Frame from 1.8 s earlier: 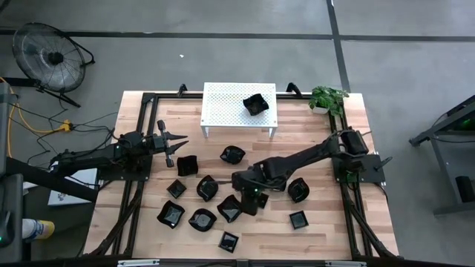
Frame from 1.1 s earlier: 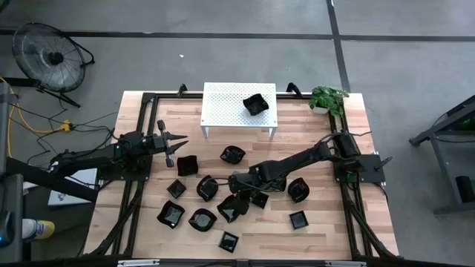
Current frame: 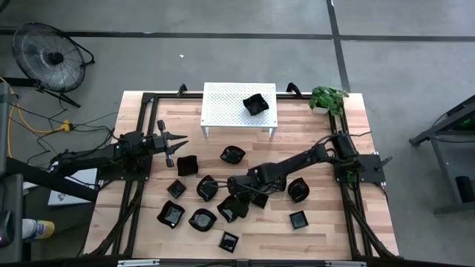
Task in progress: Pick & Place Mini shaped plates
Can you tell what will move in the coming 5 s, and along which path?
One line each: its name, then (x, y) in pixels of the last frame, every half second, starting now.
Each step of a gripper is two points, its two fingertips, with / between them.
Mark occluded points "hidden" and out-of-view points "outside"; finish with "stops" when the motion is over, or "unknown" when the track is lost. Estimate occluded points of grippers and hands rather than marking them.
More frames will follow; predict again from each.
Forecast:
black flared square mini plate: (231, 208) (230, 209) (232, 212) (239, 190) (251, 134) (260, 99) (257, 96) (255, 99) stops
robot's right gripper: (237, 204)/(239, 201) (236, 206)/(238, 204) (237, 205)/(237, 205) (243, 183)/(244, 183) (258, 127)/(258, 127) (271, 95)/(271, 95) (265, 92)/(265, 92) (262, 97)/(262, 97) stops

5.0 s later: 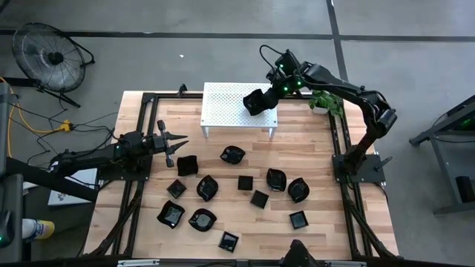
robot's right gripper: (263, 98)/(263, 98) (263, 98)/(263, 98) (262, 99)/(263, 98) (260, 95)/(262, 94) (262, 99)/(262, 97) (274, 104)/(275, 103) (278, 127)/(278, 125) (286, 152)/(286, 151) (297, 169)/(298, 168) (294, 181)/(293, 177) (293, 188)/(290, 180)

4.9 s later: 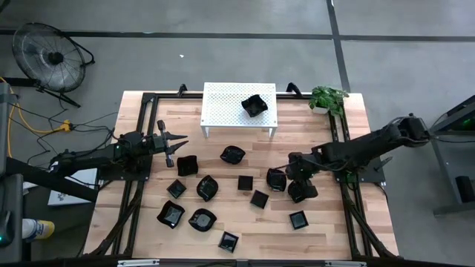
black leaf-shaped mini plate: (298, 190) (298, 190) (298, 190) (298, 191) (298, 191) (297, 191) (295, 191) (285, 183) (263, 153) (236, 123) (221, 98)
robot's right gripper: (292, 188)/(289, 180) (293, 188)/(291, 180) (295, 187)/(293, 179) (295, 185)/(294, 181) (295, 184)/(294, 182) (297, 183)/(297, 183) (296, 182)/(296, 182) (286, 174)/(286, 174) (269, 140)/(269, 140) (237, 113)/(237, 113) (231, 93)/(231, 93)

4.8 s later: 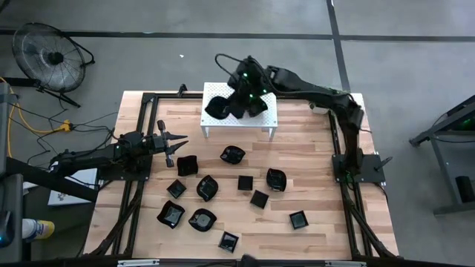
black leaf-shaped mini plate: (218, 108) (224, 85) (226, 87) (230, 87) (233, 87) (235, 89) (235, 92) (235, 96) stops
robot's right gripper: (228, 99)/(228, 99) (235, 82)/(235, 82) (235, 87)/(235, 87) (241, 86)/(241, 86) (243, 84)/(243, 84) (245, 86)/(245, 86) (245, 89)/(245, 89) (243, 89)/(243, 89) (247, 88)/(249, 87) (264, 85)/(267, 81) (282, 102)/(285, 97)

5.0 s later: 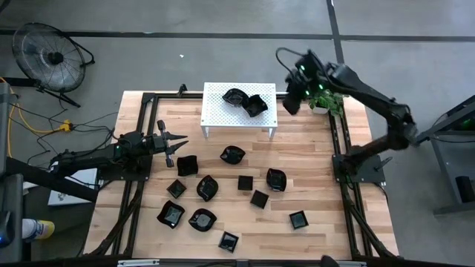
black leaf-shaped mini plate: (276, 179) (276, 179) (276, 179) (276, 179) (276, 179) (276, 179) (276, 179) (278, 186) (275, 188) (265, 175) (262, 135)
robot's right gripper: (282, 102)/(285, 97) (294, 131)/(296, 126) (292, 156)/(294, 152) (287, 168)/(290, 165) (285, 176)/(289, 173) (282, 179)/(285, 176) (282, 179)/(284, 177) (283, 179)/(283, 178) (279, 180)/(279, 180) (268, 164)/(268, 164) (264, 123)/(264, 123)

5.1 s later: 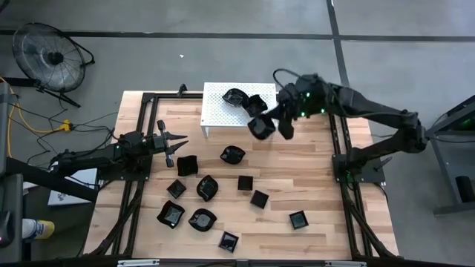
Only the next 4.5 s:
black leaf-shaped mini plate: (261, 127) (247, 102) (240, 88) (234, 82) (231, 83) (234, 85) (228, 87) (220, 89) (218, 88) (216, 99)
robot's left gripper: (187, 137)/(188, 141) (187, 137)/(188, 141) (187, 137)/(188, 141) (187, 137)/(188, 141) (187, 137)/(188, 141) (187, 137)/(188, 141) (187, 137)/(188, 141) (187, 137)/(188, 141) (184, 129)/(186, 133) (175, 113)/(181, 119)
robot's right gripper: (264, 115)/(264, 115) (249, 91)/(249, 91) (237, 75)/(237, 75) (235, 68)/(235, 68) (231, 72)/(231, 72) (236, 77)/(236, 77) (232, 75)/(232, 75) (224, 77)/(224, 77) (220, 82)/(220, 82) (226, 90)/(226, 90)

